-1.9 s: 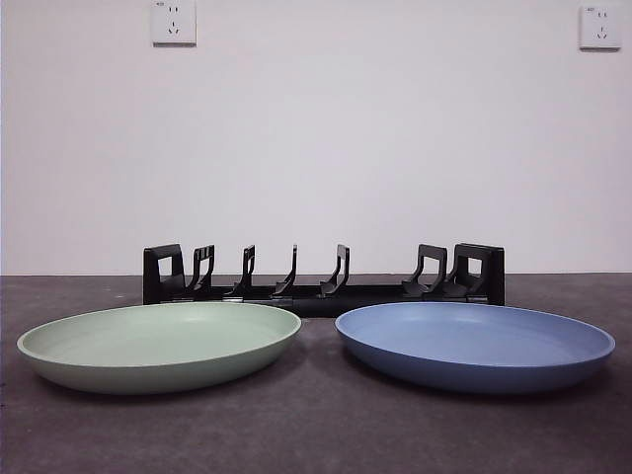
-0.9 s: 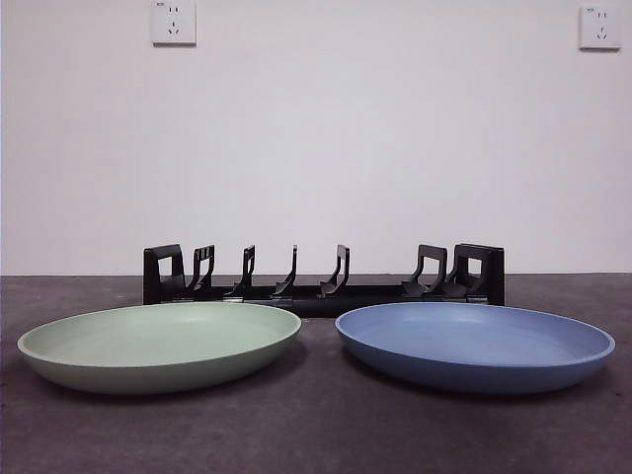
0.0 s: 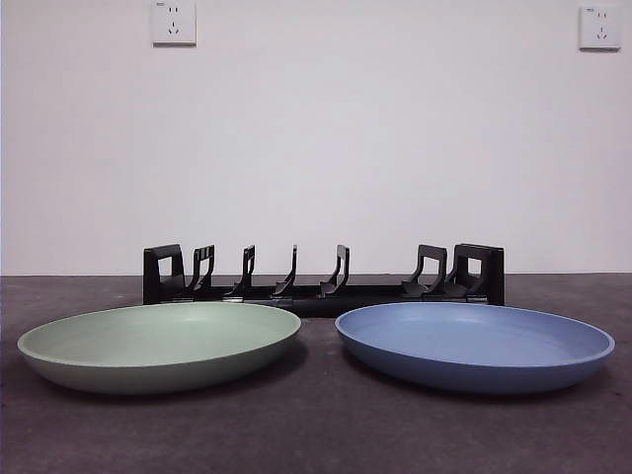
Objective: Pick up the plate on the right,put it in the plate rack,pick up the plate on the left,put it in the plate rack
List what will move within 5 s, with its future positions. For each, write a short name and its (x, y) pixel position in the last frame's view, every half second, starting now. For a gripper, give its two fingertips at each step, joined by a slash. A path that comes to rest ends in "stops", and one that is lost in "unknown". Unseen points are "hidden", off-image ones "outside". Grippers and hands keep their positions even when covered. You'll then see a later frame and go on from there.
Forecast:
blue plate: (475, 347) (475, 347) (475, 347) (475, 347) (475, 347) (473, 345) (459, 247) (405, 63) (363, 34) (354, 32) (331, 40)
left gripper: outside outside outside outside (88, 5)/(133, 0) (95, 9)/(141, 0) (119, 13)/(165, 0) (190, 42)/(233, 1) (235, 66)/(263, 13) (240, 65)/(252, 26) (238, 68)/(244, 32)
right gripper: outside outside outside (555, 213)/(624, 237) (542, 312)/(609, 328) (559, 338)/(595, 337) (556, 236)/(568, 236) (511, 61)/(523, 64) (477, 41)/(489, 45) (468, 41)/(485, 47) (433, 36)/(465, 56)

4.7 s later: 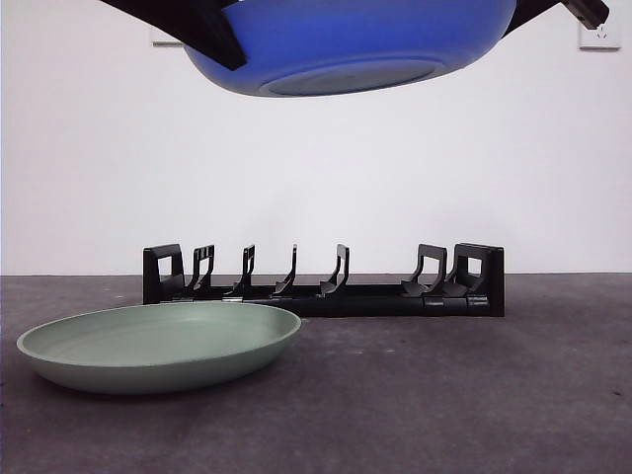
blue plate: (349, 32) (319, 46) (293, 50) (258, 56) (237, 137) (233, 208) (230, 222) (236, 228) stops
left gripper: (240, 66)/(247, 30) (236, 69)/(242, 34) (263, 36)/(258, 15) (264, 14)/(255, 6) (253, 103)/(245, 98) (251, 179)/(244, 174) (249, 203)/(240, 194) (244, 169)/(222, 173) outside outside outside
right gripper: (462, 41)/(482, 48) (415, 33)/(455, 61) outside outside outside outside outside outside (378, 67)/(422, 98) (287, 222)/(336, 240) (263, 299)/(311, 310)

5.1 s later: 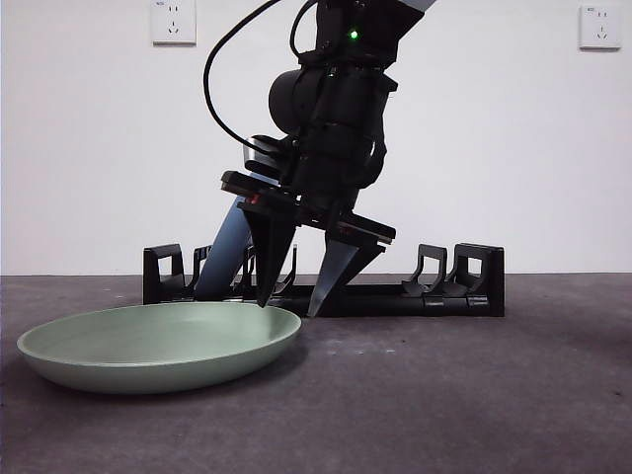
green plate: (159, 347) (159, 347) (160, 348) (235, 205) (303, 65) (306, 58) (308, 61) (314, 73) (323, 71) (349, 50) (351, 98)
left gripper: outside (38, 2)/(89, 0) (49, 6)/(101, 0) (101, 67)/(157, 34) (182, 123)/(229, 56) (216, 106)/(233, 57) (229, 96)/(236, 59) (249, 89)/(251, 58) (278, 73)/(275, 47) outside (375, 75)/(366, 71)
right gripper: (262, 306)/(310, 317) (264, 322)/(302, 328) (277, 326)/(296, 327) (354, 189)/(364, 190) (415, 65)/(427, 70) (414, 60)/(430, 75) (403, 56)/(429, 89) (393, 47)/(440, 90) outside outside outside

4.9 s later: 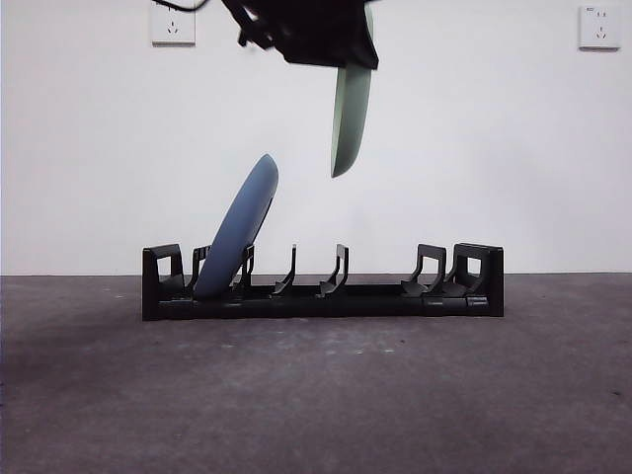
green plate: (353, 89) (339, 160) (332, 209) (328, 223) (329, 225) (333, 228) stops
left gripper: (376, 66)/(367, 61) (363, 142)/(355, 137) (358, 195)/(351, 189) (353, 217)/(346, 211) (353, 225)/(345, 218) (362, 234)/(339, 226) (349, 186)/(324, 181) (301, 81)/(277, 81) outside outside outside

